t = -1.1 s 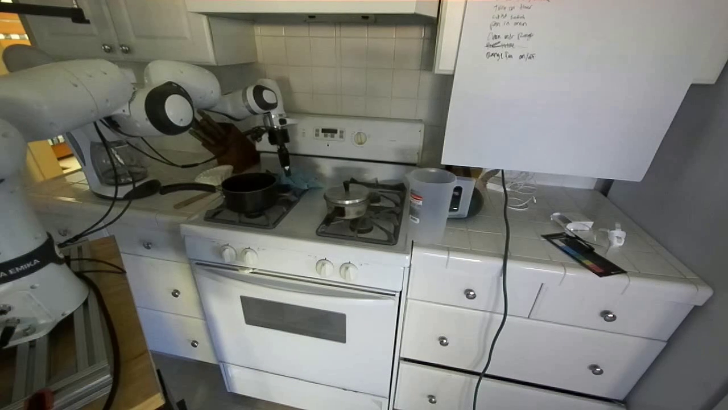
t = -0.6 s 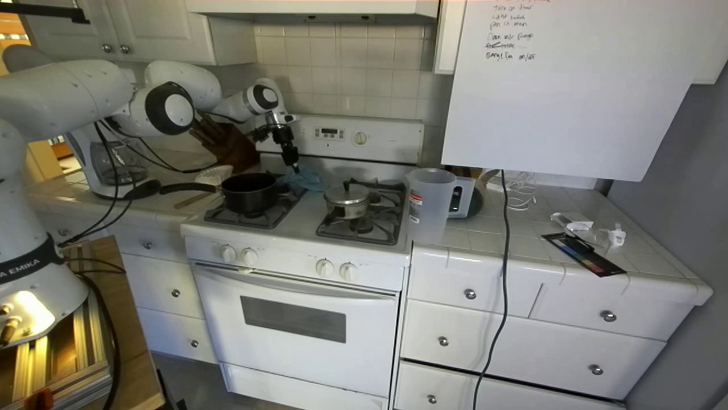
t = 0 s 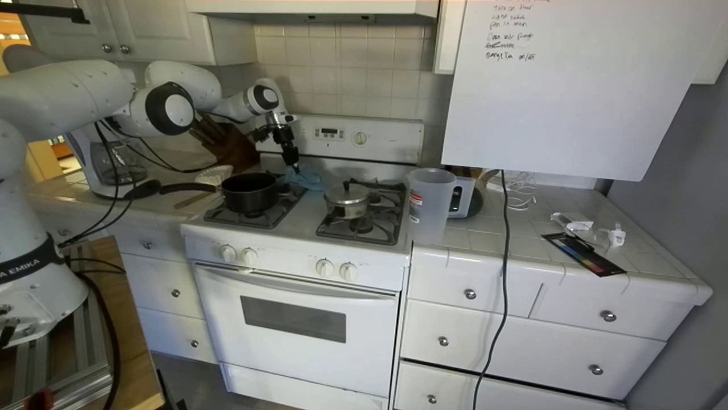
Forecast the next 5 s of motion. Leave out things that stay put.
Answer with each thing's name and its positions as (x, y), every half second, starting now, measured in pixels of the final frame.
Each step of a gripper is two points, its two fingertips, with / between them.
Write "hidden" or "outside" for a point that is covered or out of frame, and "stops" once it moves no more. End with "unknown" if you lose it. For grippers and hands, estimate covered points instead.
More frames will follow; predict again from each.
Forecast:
blue cloth: (304, 181) (304, 180) (312, 176) (313, 177) (309, 181) (307, 187) (310, 196) (313, 200) stops
gripper: (298, 172)/(297, 173) (298, 172)/(297, 173) (312, 164)/(311, 165) (308, 174)/(306, 173) (303, 177)/(302, 176) (303, 177)/(302, 177) (312, 194)/(311, 194) (318, 205)/(317, 204) (327, 202)/(327, 201) (313, 198)/(313, 198) (313, 202)/(313, 201)

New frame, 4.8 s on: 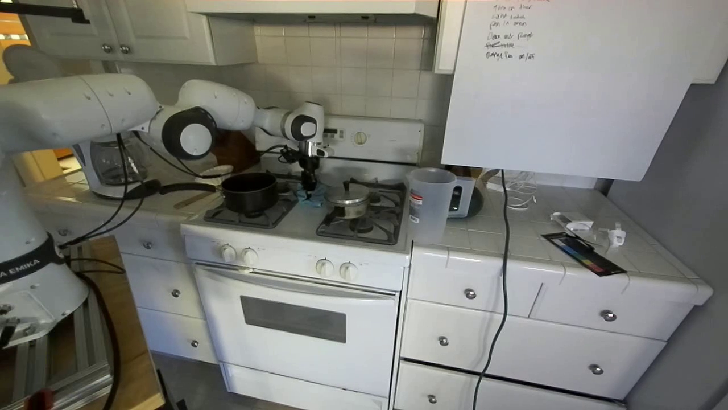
gripper: (309, 199)/(308, 198) (321, 204)/(321, 204) (326, 200)/(326, 199) (316, 191)/(315, 191) (306, 195)/(306, 194) (316, 198)/(317, 198) (326, 196)/(326, 195) (318, 195)/(317, 194) (316, 197)/(313, 196) (325, 188)/(312, 189) (322, 178)/(304, 178)

